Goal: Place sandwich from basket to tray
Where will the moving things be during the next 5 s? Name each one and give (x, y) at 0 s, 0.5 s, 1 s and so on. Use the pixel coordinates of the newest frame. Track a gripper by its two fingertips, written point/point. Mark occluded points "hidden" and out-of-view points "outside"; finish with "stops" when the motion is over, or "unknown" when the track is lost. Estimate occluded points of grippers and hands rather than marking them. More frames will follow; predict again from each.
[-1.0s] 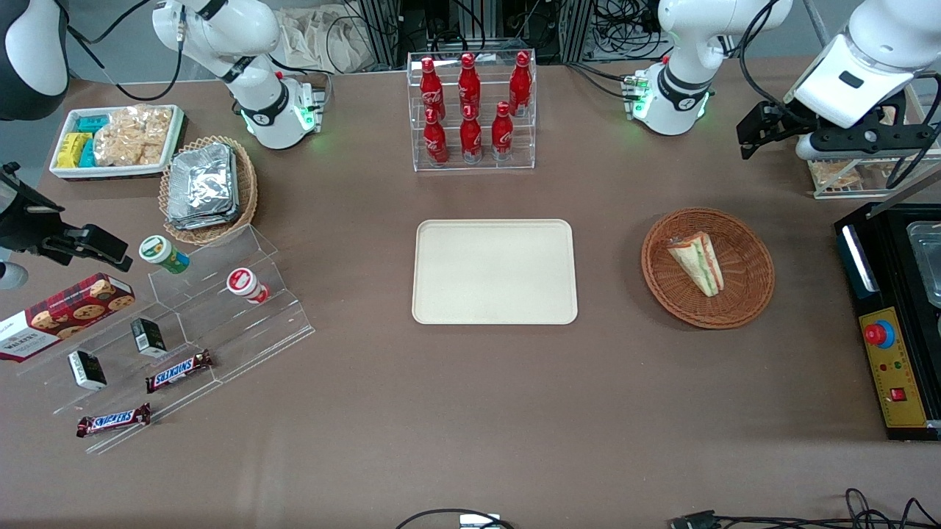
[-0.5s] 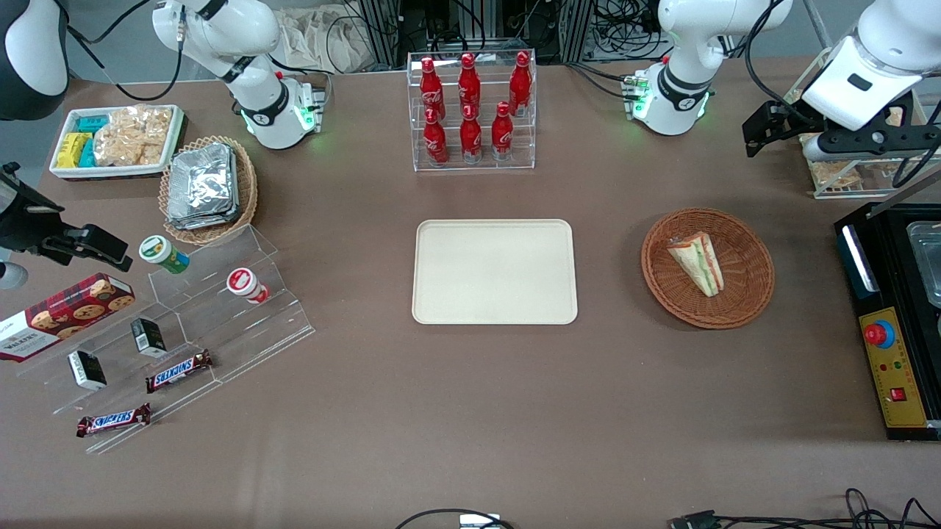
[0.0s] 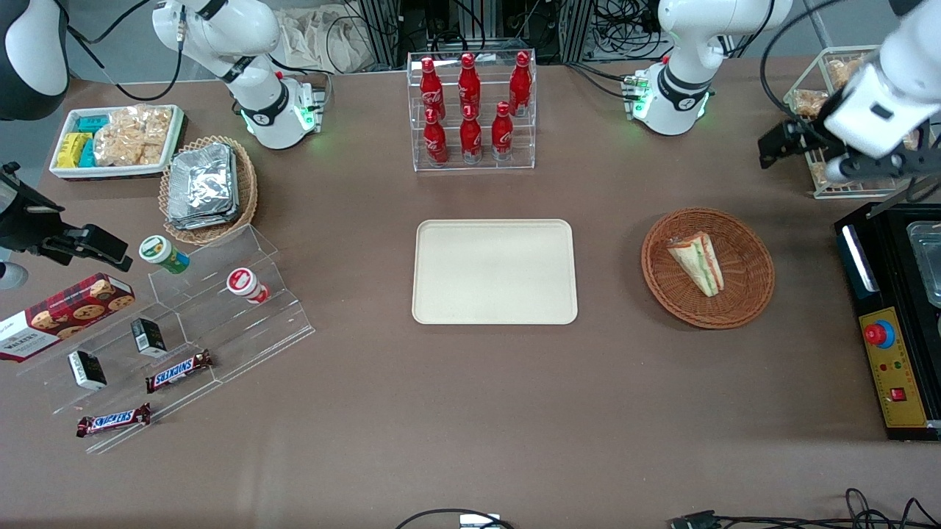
wrapped triangular sandwich: (697, 263) (697, 263) (697, 263) (697, 263) (697, 263) (697, 263) (711, 256) (771, 201) (709, 202) (629, 210) (580, 225)
gripper: (764, 162)/(823, 157) (741, 219)/(789, 210) (713, 248)/(752, 232) (699, 261)/(733, 242) (678, 264)/(709, 244) (684, 260)/(701, 249) (704, 248)/(717, 242) (763, 182)/(775, 179) (729, 160)/(742, 158) (599, 182)/(610, 179) (567, 193)/(578, 191)

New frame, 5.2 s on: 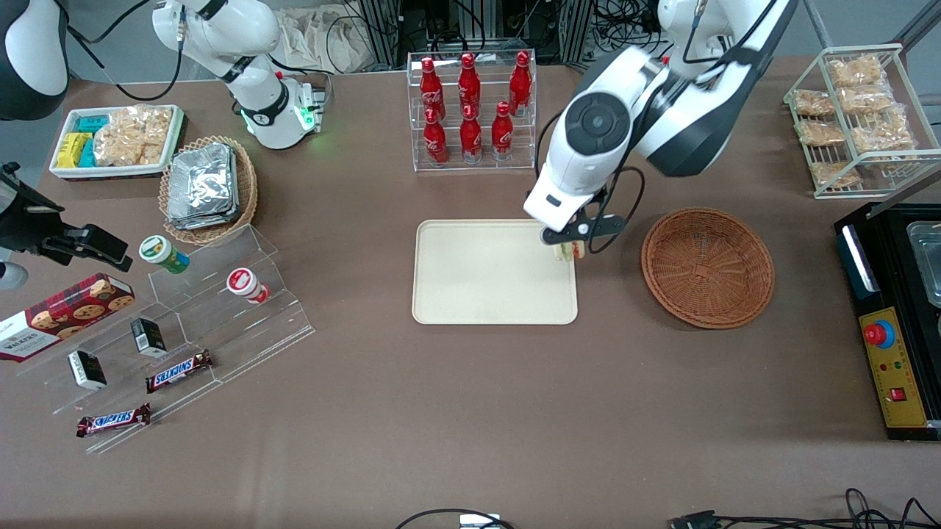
wrapped triangular sandwich: (566, 232) (557, 255) (554, 261) stops
gripper: (555, 209)/(566, 207) (553, 237)/(562, 237) (547, 250)/(555, 251) (545, 254)/(559, 255) (536, 255)/(574, 256) (547, 259)/(590, 258) (570, 216)/(622, 211) (632, 188)/(689, 181) (748, 186)/(808, 184) (783, 173)/(844, 171) (781, 177)/(843, 173)

